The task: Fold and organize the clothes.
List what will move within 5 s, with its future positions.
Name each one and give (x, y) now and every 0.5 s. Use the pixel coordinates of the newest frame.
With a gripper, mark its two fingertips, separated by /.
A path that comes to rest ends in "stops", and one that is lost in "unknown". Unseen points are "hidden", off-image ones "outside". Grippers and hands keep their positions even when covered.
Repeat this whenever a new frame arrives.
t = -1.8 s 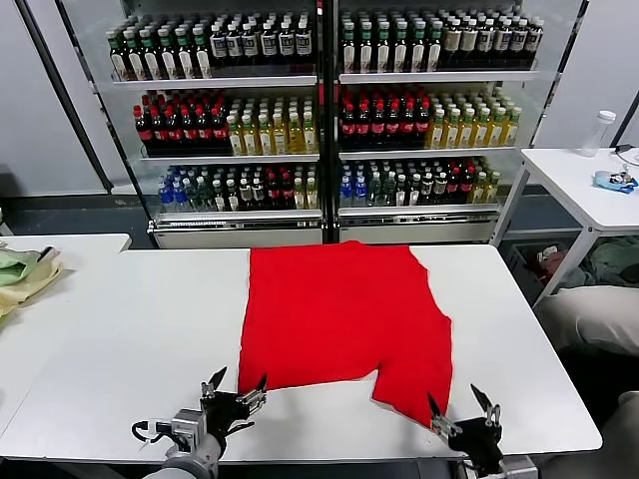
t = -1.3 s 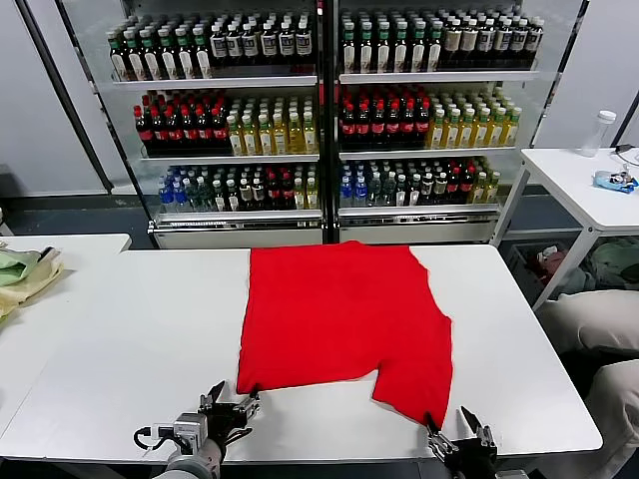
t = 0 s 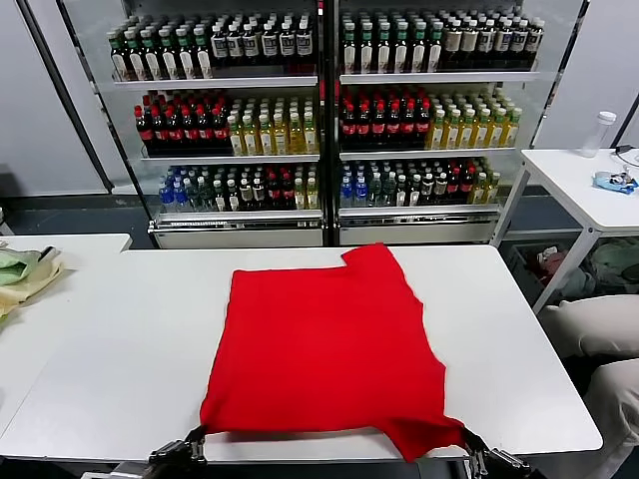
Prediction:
red T-shirt: (330, 350) (329, 337) (323, 328) (318, 324) (316, 324) (316, 324) (316, 324) (313, 354) (312, 362) (312, 367) (312, 367)
robot's left gripper: (200, 427)/(203, 427) (209, 384)/(211, 384) (214, 355)/(216, 355) (195, 343)/(212, 343) (182, 361)/(220, 363) (192, 365)/(215, 366) (206, 370)/(209, 370) (187, 416)/(190, 416) (158, 384)/(184, 386) (185, 311)/(220, 314) (198, 294)/(230, 298)
robot's right gripper: (457, 419)/(453, 420) (433, 356)/(430, 356) (410, 328)/(407, 329) (411, 306)/(391, 310) (430, 349)/(392, 355) (417, 369)/(399, 371) (419, 374)/(416, 374) (427, 399)/(423, 399) (440, 346)/(412, 349) (416, 255)/(383, 255) (398, 266)/(367, 266)

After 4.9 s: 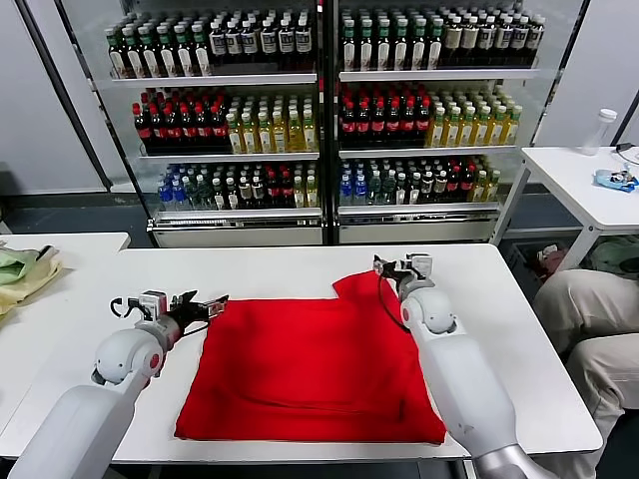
red T-shirt: (312, 367) (312, 367) (312, 367) (312, 367) (312, 367) (312, 370) (311, 378) (310, 387) stops
robot's left gripper: (196, 294)/(228, 298) (199, 298)/(230, 303) (209, 301)/(227, 304) (220, 304)/(222, 304) (216, 299)/(218, 299) (210, 313)/(212, 313) (197, 331)/(199, 332) (195, 356)/(197, 357) (183, 356)/(202, 360) (175, 372)/(214, 372) (190, 381)/(211, 379)
robot's right gripper: (401, 264)/(370, 264) (393, 270)/(363, 271) (386, 274)/(370, 274) (378, 275)/(376, 275) (386, 263)/(384, 263) (400, 285)/(397, 285) (411, 313)/(408, 313) (422, 342)/(419, 343) (443, 355)/(422, 357) (451, 358)/(408, 362) (450, 362)/(407, 366)

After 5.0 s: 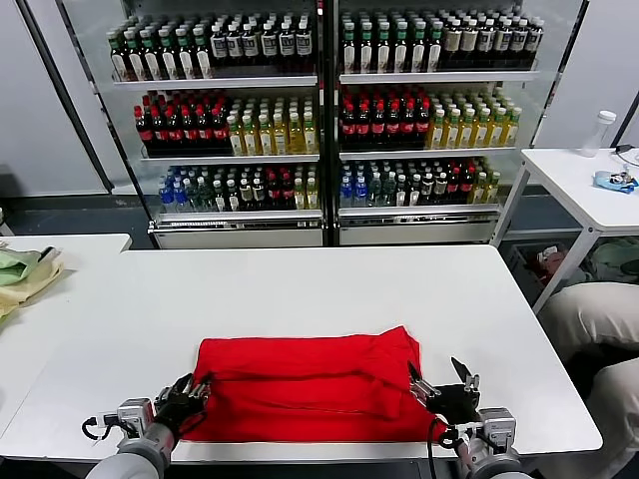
red T-shirt: (310, 388) (300, 389) (279, 387) (256, 383) (249, 381) (253, 381) (254, 381) (254, 381) (245, 381) (229, 378) (224, 371)
robot's left gripper: (190, 381)/(211, 379) (200, 382)/(203, 382) (99, 361)/(102, 361) (156, 345)/(160, 345) (250, 345)/(252, 345) (252, 324)/(272, 324) (172, 352)/(213, 351) (180, 373)/(212, 370) (201, 377)/(209, 376) (141, 349)/(143, 348) (133, 322)/(135, 321)

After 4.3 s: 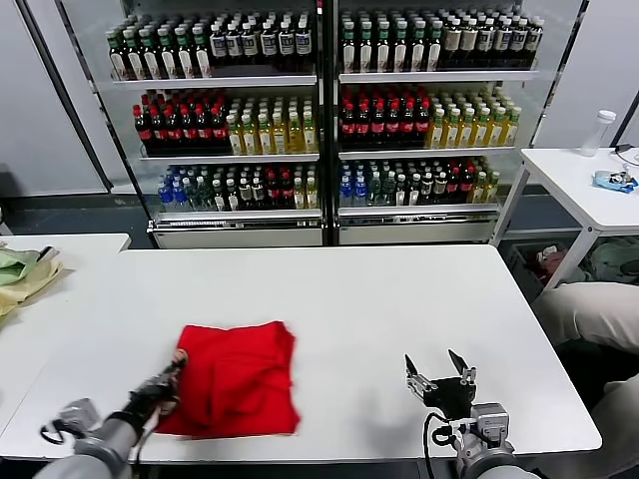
red T-shirt: (232, 381) (226, 374) (221, 367) (318, 376) (323, 379) (325, 375) (327, 372) (328, 369) stops
robot's left gripper: (183, 363)/(185, 363) (94, 329)/(96, 328) (251, 342)/(253, 341) (255, 298)/(275, 296) (196, 296)/(238, 297) (185, 302)/(228, 304) (181, 307)/(225, 309) (176, 304)/(220, 306) (181, 295)/(225, 301) (180, 285)/(224, 295) (183, 282)/(227, 293)
robot's right gripper: (448, 354)/(405, 359) (445, 353)/(403, 358) (451, 357)/(408, 362) (448, 353)/(404, 359) (417, 357)/(377, 360) (394, 379)/(363, 378) (378, 366)/(369, 366) (371, 338)/(368, 338) (400, 329)/(378, 330) (443, 292)/(402, 297) (470, 277)/(427, 283)

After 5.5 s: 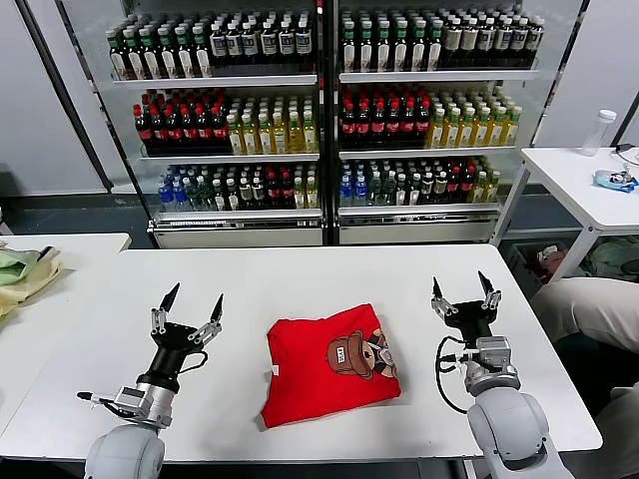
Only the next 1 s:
robot's right gripper: (479, 275)/(435, 281) (485, 272)/(440, 278) (484, 262)/(438, 268)

